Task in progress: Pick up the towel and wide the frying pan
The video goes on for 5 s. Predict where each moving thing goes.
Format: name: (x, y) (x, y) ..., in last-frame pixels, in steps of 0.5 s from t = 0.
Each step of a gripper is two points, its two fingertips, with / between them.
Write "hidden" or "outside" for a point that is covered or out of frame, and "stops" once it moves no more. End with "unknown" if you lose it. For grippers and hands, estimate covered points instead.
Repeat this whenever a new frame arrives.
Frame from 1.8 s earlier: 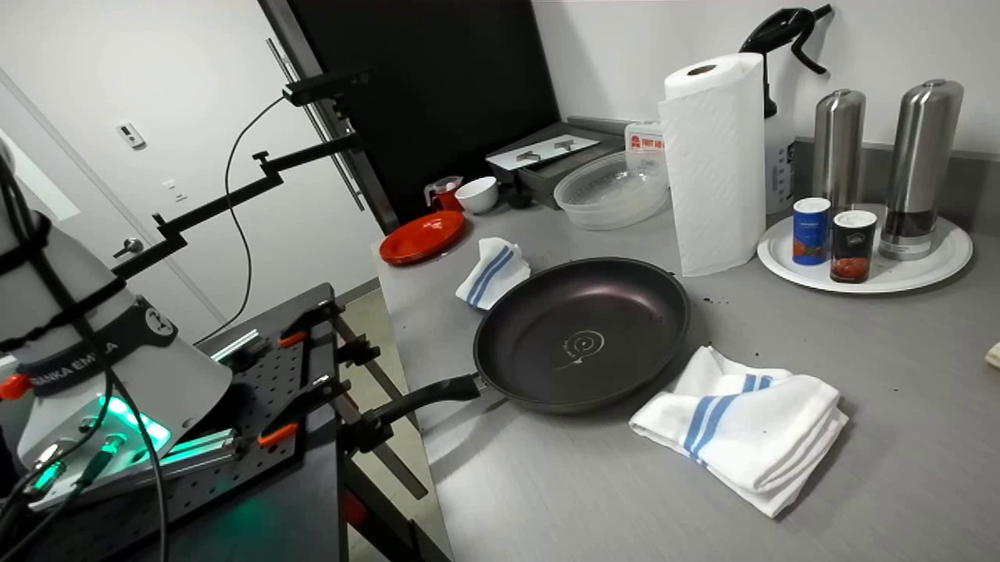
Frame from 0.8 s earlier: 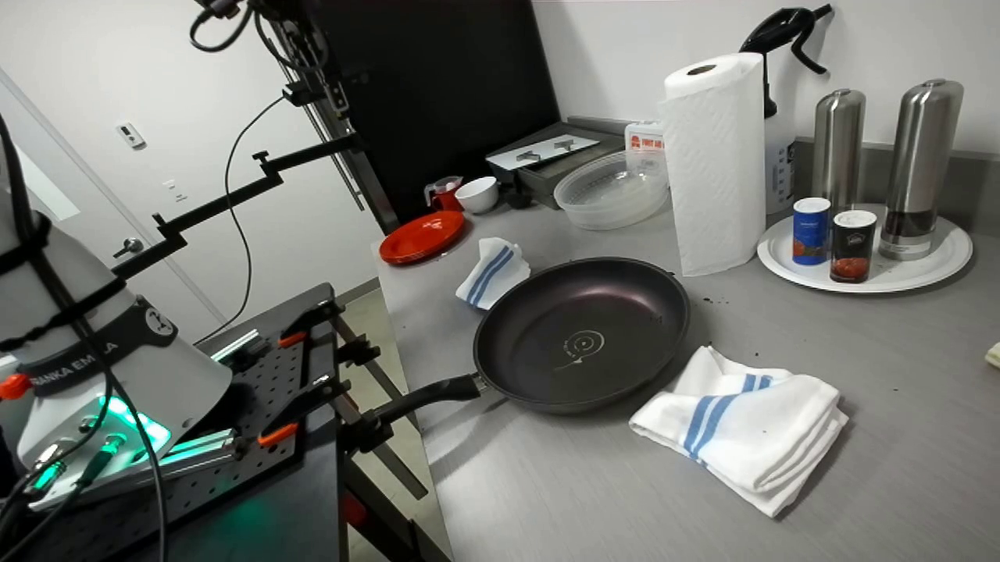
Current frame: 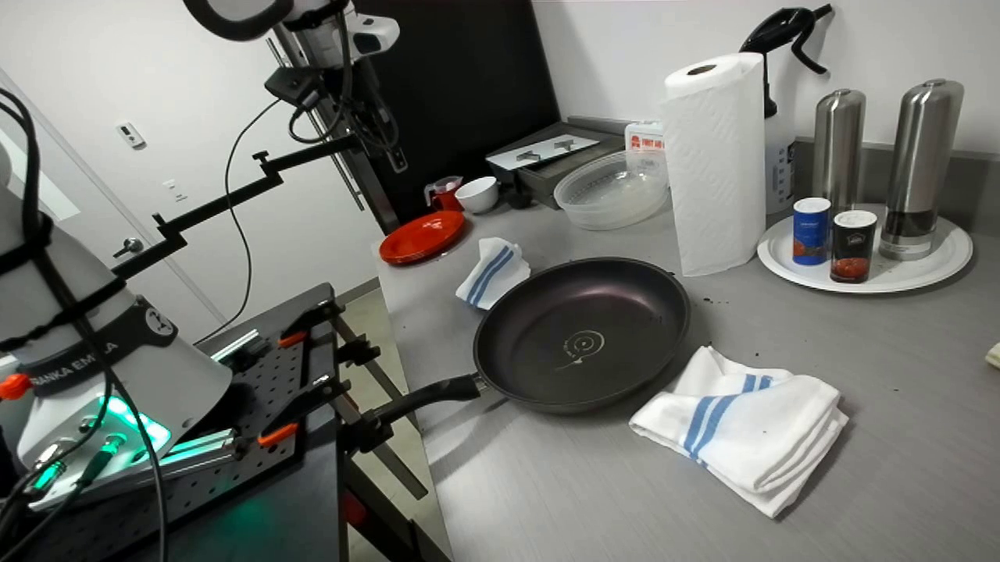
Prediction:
gripper: (401, 169)/(377, 156) (432, 206)/(408, 194) (464, 229)/(439, 220) (488, 244)/(464, 236) (478, 271)/(456, 262) (478, 280)/(458, 271) (479, 281)/(460, 271) (479, 281)/(460, 271) (486, 279)/(466, 270) (496, 280)/(476, 272) (492, 293)/(479, 287)

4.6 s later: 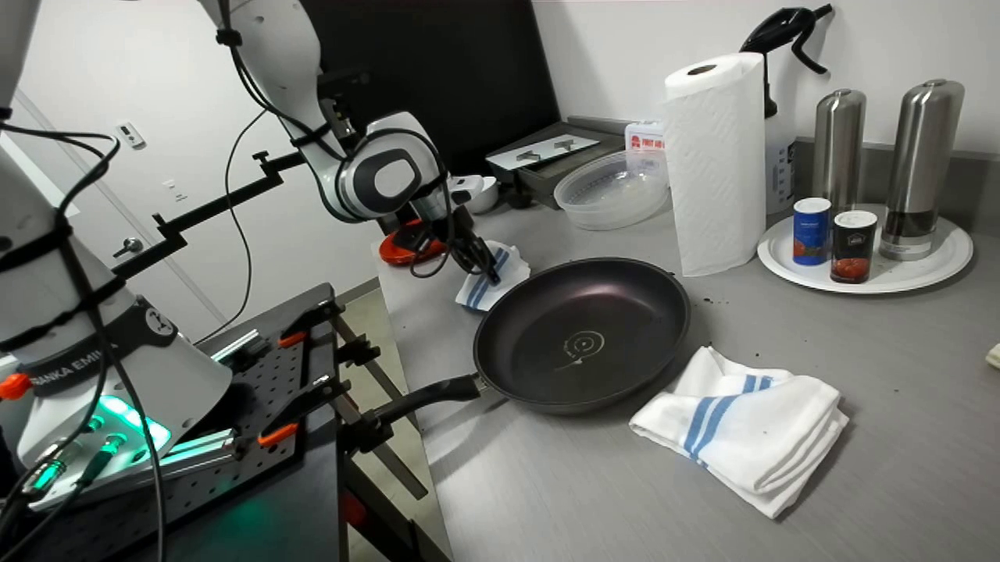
white towel with blue stripes: (492, 276) (489, 279) (492, 276) (497, 266) (495, 239) (490, 218) (482, 213) (499, 203) (520, 204) (519, 221) (507, 239)
gripper: (496, 283)/(476, 275) (492, 292)/(482, 287) (492, 288)/(487, 286) (494, 275)/(490, 273) (495, 247)/(491, 245) (488, 226)/(482, 224) (480, 223)/(475, 220) (493, 214)/(488, 212) (526, 210)/(522, 208) (509, 240)/(507, 238) (494, 258)/(493, 254)

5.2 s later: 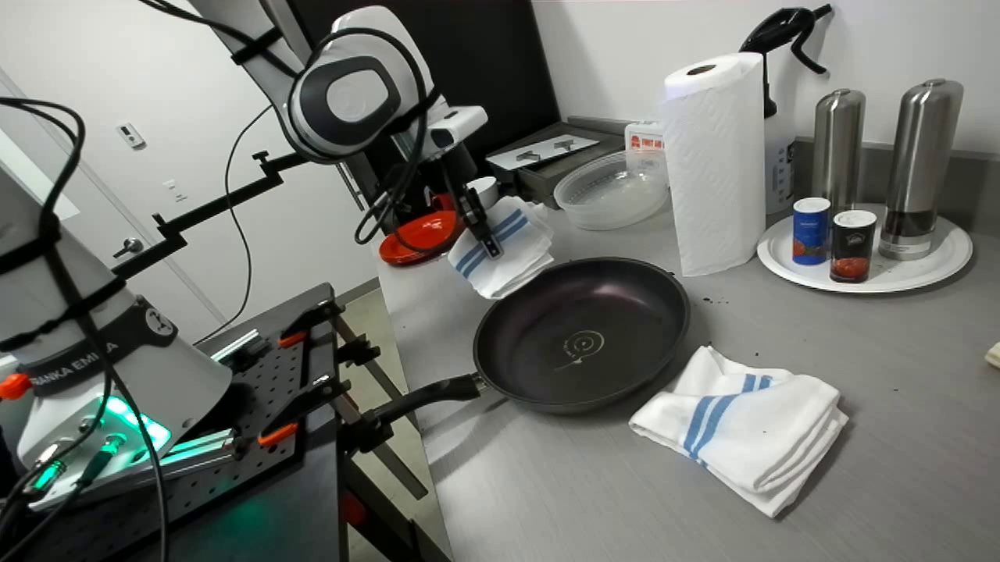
white towel with blue stripes: (502, 247) (508, 251) (514, 256) (519, 259) (519, 259) (522, 261) (541, 267) (566, 277) (570, 282) (573, 286) (573, 292)
gripper: (498, 256)/(497, 252) (509, 263)/(507, 259) (515, 267)/(513, 263) (515, 268)/(513, 263) (515, 268)/(513, 263) (515, 269)/(514, 265) (537, 273)/(535, 268) (564, 288)/(562, 283) (570, 298)/(568, 292) stops

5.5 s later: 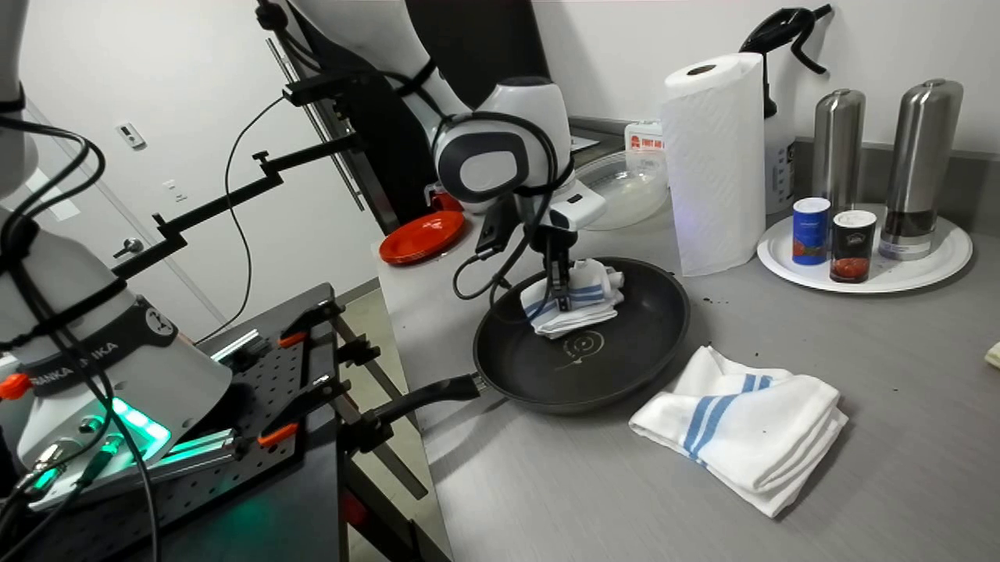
white towel with blue stripes: (572, 297) (593, 311) (614, 326) (632, 338) (648, 333) (670, 302) (642, 258) (616, 215) (575, 233) (534, 255) (518, 261)
gripper: (564, 310)/(564, 303) (582, 319)/(582, 312) (603, 335)/(603, 328) (624, 352)/(623, 346) (643, 351)/(641, 346) (674, 315)/(671, 312) (651, 294)/(648, 291) (613, 225)/(610, 221) (570, 243)/(567, 238) (526, 268)/(525, 263) (510, 269)/(510, 264)

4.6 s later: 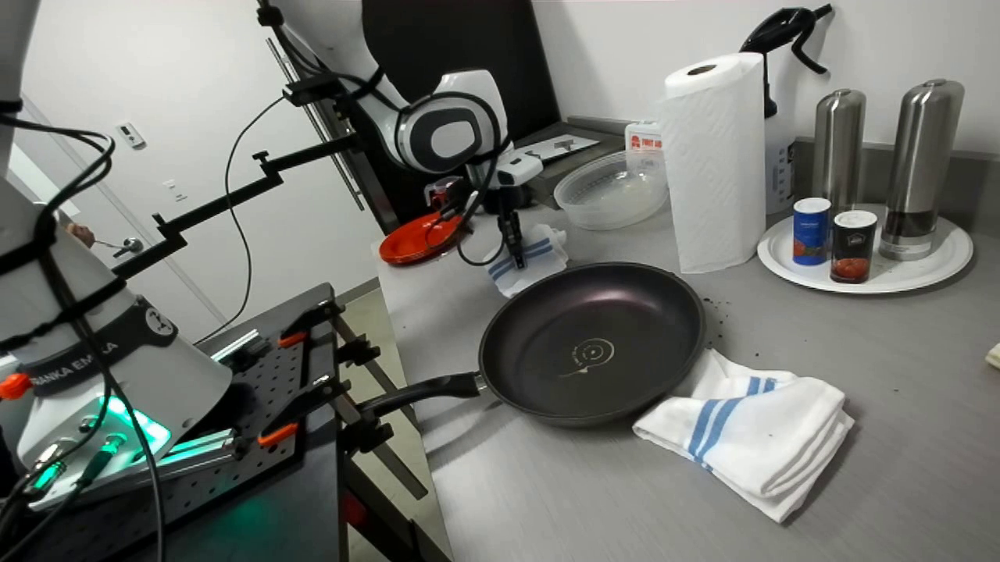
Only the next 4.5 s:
white towel with blue stripes: (527, 259) (516, 261) (509, 263) stops
gripper: (521, 268)/(521, 264) (508, 269)/(507, 264) (502, 269)/(502, 261) (501, 270)/(500, 250) (508, 262)/(505, 240) (525, 249)/(517, 228) (548, 222)/(533, 202) (557, 199)/(537, 186) (529, 201)/(511, 191) (475, 208)/(464, 196)

